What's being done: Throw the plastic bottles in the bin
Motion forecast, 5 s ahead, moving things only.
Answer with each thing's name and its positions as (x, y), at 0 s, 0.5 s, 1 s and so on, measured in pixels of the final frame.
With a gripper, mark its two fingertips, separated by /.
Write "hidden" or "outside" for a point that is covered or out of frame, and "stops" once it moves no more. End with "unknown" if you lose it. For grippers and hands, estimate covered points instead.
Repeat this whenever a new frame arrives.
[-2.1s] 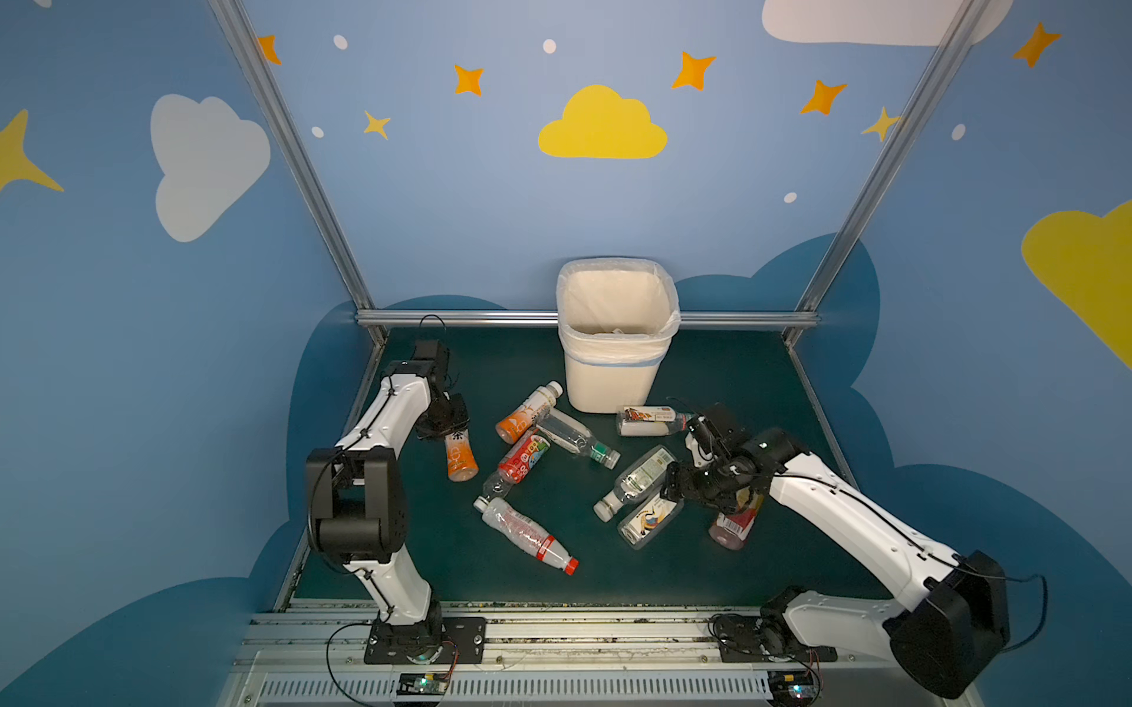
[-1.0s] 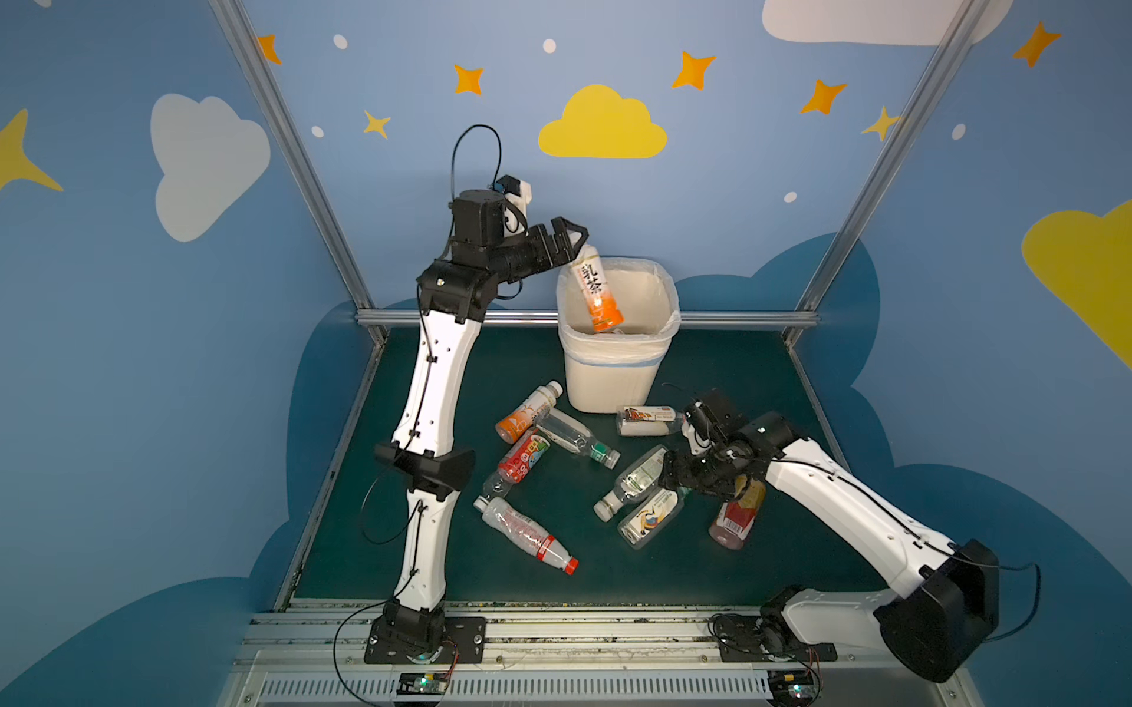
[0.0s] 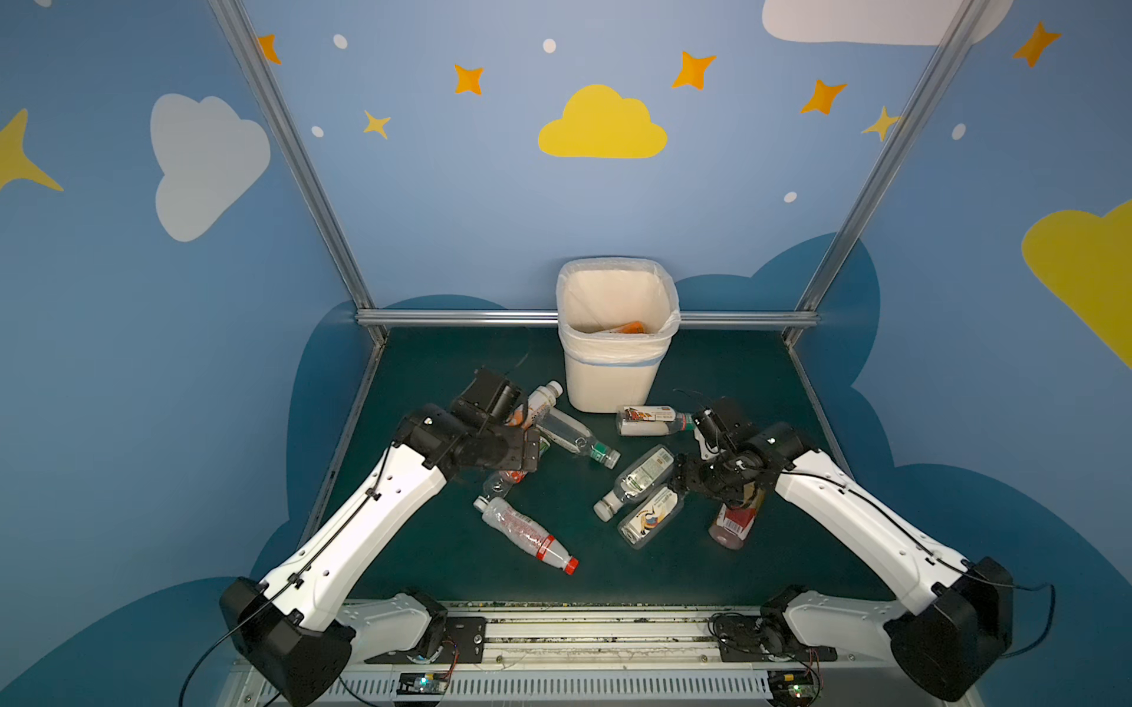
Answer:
red and gold label bottle: (738, 509) (738, 509) (738, 509) (738, 509) (740, 509) (746, 479) (700, 354) (621, 277) (582, 309) stops
robot's left gripper: (487, 447)/(536, 453) (513, 436)/(561, 448) (517, 440)/(565, 454) (509, 441)/(557, 455) (504, 439)/(553, 451) (503, 439)/(551, 450) (508, 435)/(556, 447) (501, 438)/(550, 449) (491, 448)/(539, 449) (496, 460)/(543, 458) (492, 457)/(539, 461)
robot's right gripper: (671, 484)/(707, 492) (711, 493)/(748, 507) (743, 506)/(777, 531) (733, 500)/(766, 523) (730, 497)/(762, 518) (738, 495)/(759, 509) (713, 311)/(734, 326) (684, 314)/(712, 334) (716, 442)/(748, 458) (708, 468)/(738, 484) (694, 475)/(723, 490)

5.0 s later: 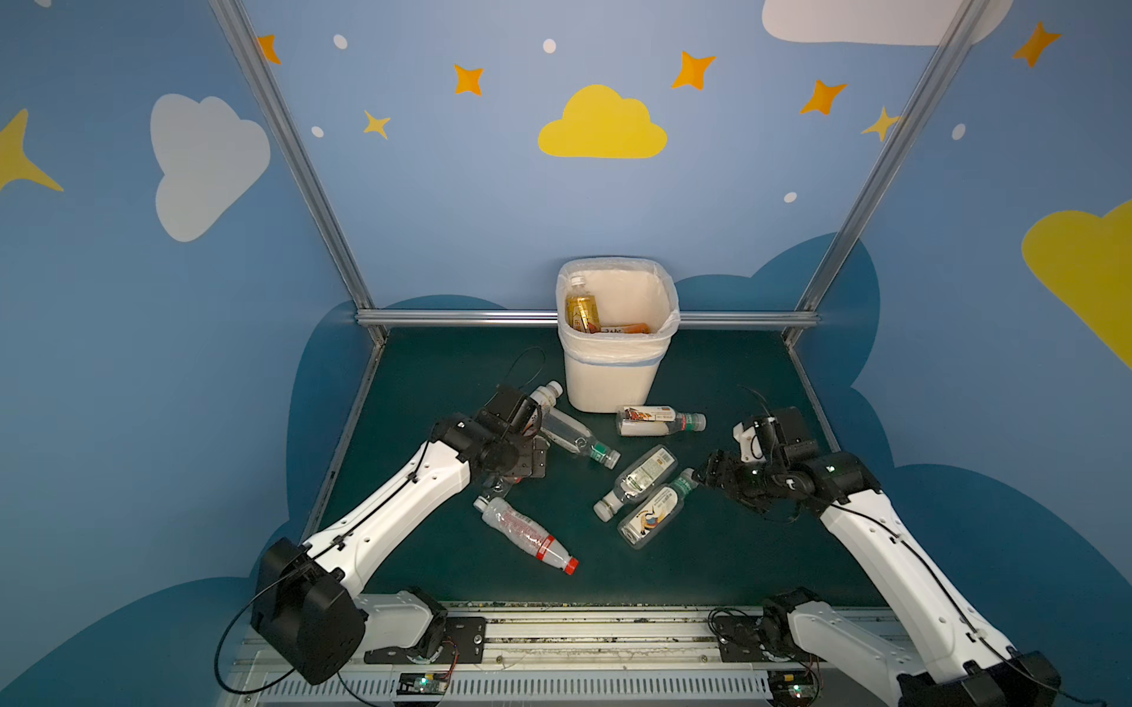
red and green label bottle: (516, 463) (516, 463) (516, 463) (516, 464) (515, 462) (508, 452) (506, 410) (547, 300) (633, 315) (623, 318) (621, 318)
clear bottle with red cap: (525, 534) (525, 534) (525, 534) (525, 534) (529, 534) (542, 535) stops
robot's left gripper: (492, 457)/(539, 461) (492, 459)/(535, 466) (493, 460)/(533, 467) (502, 454)/(536, 462) (510, 457)/(533, 463) (506, 448)/(529, 454) (487, 404)/(515, 409) (531, 254)/(561, 254) (538, 265)/(583, 264) (467, 363)/(519, 363) (453, 469)/(502, 461)
robot's right gripper: (694, 475)/(723, 490) (691, 476)/(720, 491) (691, 475)/(721, 490) (696, 479)/(725, 494) (700, 481)/(730, 496) (702, 481)/(732, 497) (699, 480)/(729, 496) (693, 464)/(723, 480) (689, 456)/(719, 470) (665, 457)/(695, 467) (598, 495)/(628, 488)

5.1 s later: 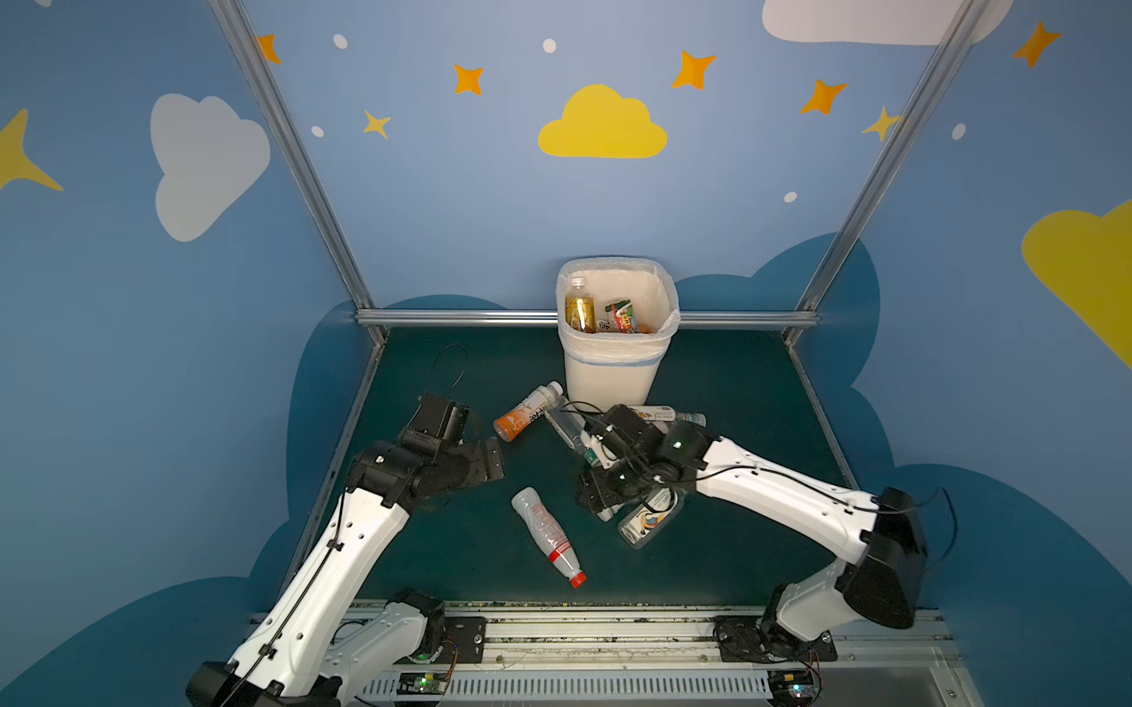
clear bottle with red cap: (548, 536) (548, 536) (548, 536) (550, 533) (554, 501) (579, 377) hidden (649, 308) stops
robot's left gripper: (452, 471)/(500, 461) (433, 477)/(483, 463) (412, 485)/(465, 469) (402, 488)/(456, 471) (401, 487)/(456, 471) (409, 477)/(462, 461) (416, 472)/(469, 456) (444, 482)/(492, 468) (471, 445)/(517, 443) (507, 413)/(548, 411) (536, 430)/(577, 421)
robot's right gripper: (577, 501)/(608, 490) (527, 521)/(556, 501) (522, 525)/(550, 504) (521, 527)/(545, 509) (526, 502)/(543, 490) (551, 346)/(577, 327) (605, 279)/(648, 265) (695, 282)/(745, 283) (687, 440)/(721, 444) (688, 457)/(720, 466) (684, 455)/(717, 461)

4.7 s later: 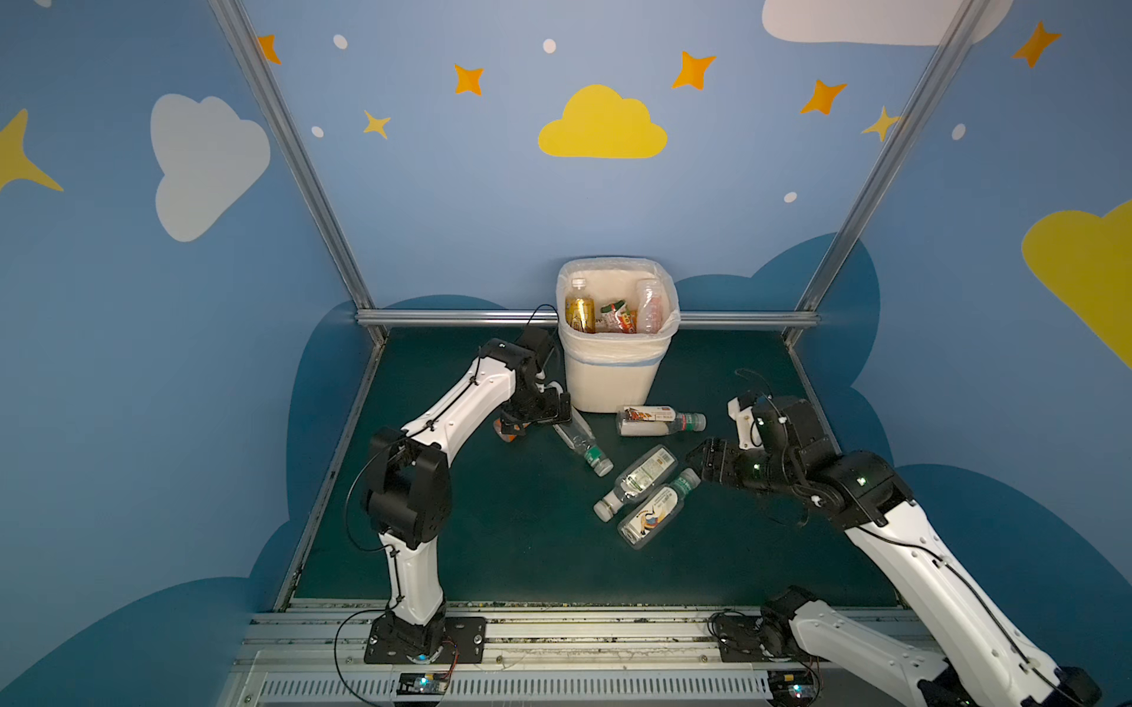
clear bottle with green band: (578, 435) (578, 435) (578, 435) (574, 439) (554, 444) (522, 431) (568, 366) (604, 316) stops
robot's left gripper: (526, 429)/(567, 425) (540, 428)/(579, 417) (550, 424)/(586, 413) (552, 428)/(581, 420) (544, 436)/(567, 431) (503, 408)/(529, 401) (489, 263)/(519, 261) (568, 270)/(613, 276) (448, 276)/(512, 280) (434, 456)/(485, 446) (414, 474)/(467, 462)
robot's right gripper: (687, 458)/(719, 466) (684, 453)/(718, 458) (696, 447)/(729, 452) (701, 444)/(734, 450) (703, 442)/(735, 451) (705, 440)/(736, 451) (687, 437)/(718, 447) (692, 431)/(724, 440) (669, 430)/(700, 438) (572, 449)/(605, 455) (508, 418)/(541, 426)

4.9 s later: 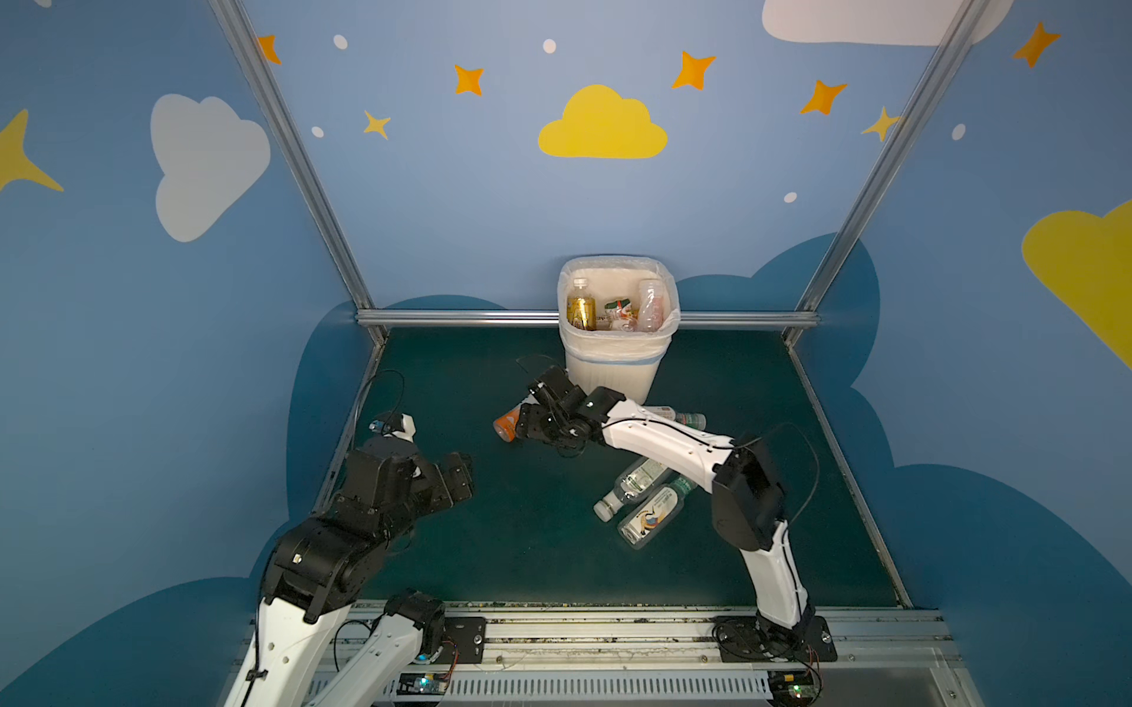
orange and white bottle: (527, 412) (527, 412) (530, 414) (536, 419) (551, 434) (557, 418) (603, 330) (637, 271) (625, 285) stops
robot's left gripper: (418, 472)/(470, 460) (400, 476)/(455, 465) (391, 477)/(448, 465) (394, 474)/(451, 462) (408, 467)/(463, 457) (428, 464)/(480, 454) (442, 451)/(492, 442) (442, 433)/(492, 423) (448, 433)/(497, 421) (505, 451)/(552, 451) (541, 473)/(584, 484)
robot's right gripper: (517, 426)/(551, 433) (506, 411)/(539, 421) (516, 402)/(547, 414) (522, 414)/(549, 423) (537, 431)/(557, 434) (536, 434)/(558, 432) (594, 344)/(624, 330) (617, 224)/(661, 218) (678, 226)/(726, 225) (711, 350)/(751, 358) (711, 466)/(743, 479)

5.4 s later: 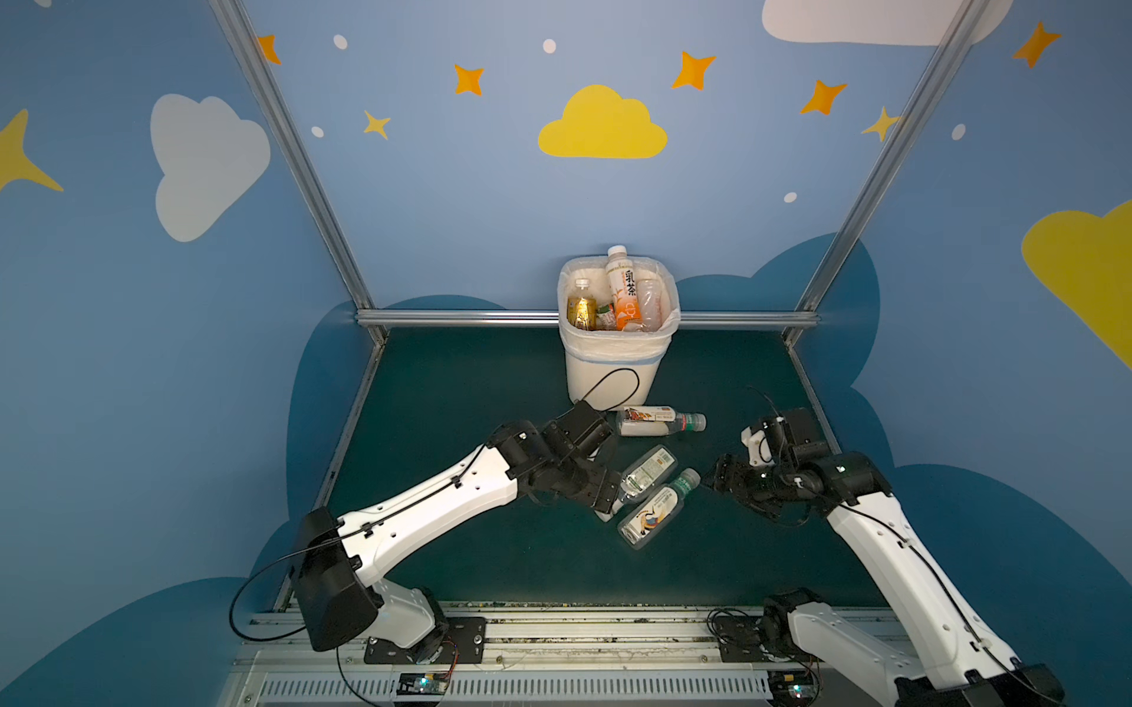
clear square bottle with green neck: (656, 511) (656, 511) (656, 511) (656, 511) (656, 511) (656, 511) (661, 507) (667, 472) (652, 356) (597, 392) (552, 444)
robot's left gripper: (574, 476)/(615, 496) (612, 485)/(652, 512) (636, 503)/(667, 530) (644, 496)/(672, 527) (642, 491)/(669, 520) (644, 497)/(671, 524) (651, 501)/(671, 521) (660, 471)/(683, 489) (636, 332)/(669, 347) (583, 202)/(614, 211) (495, 360)/(522, 358)
robot's right gripper: (703, 481)/(734, 496) (709, 479)/(739, 496) (721, 478)/(750, 496) (721, 477)/(749, 495) (726, 476)/(754, 495) (730, 475)/(756, 494) (732, 474)/(758, 493) (733, 475)/(759, 494) (735, 457)/(759, 476) (733, 422)/(753, 444) (673, 444)/(698, 457)

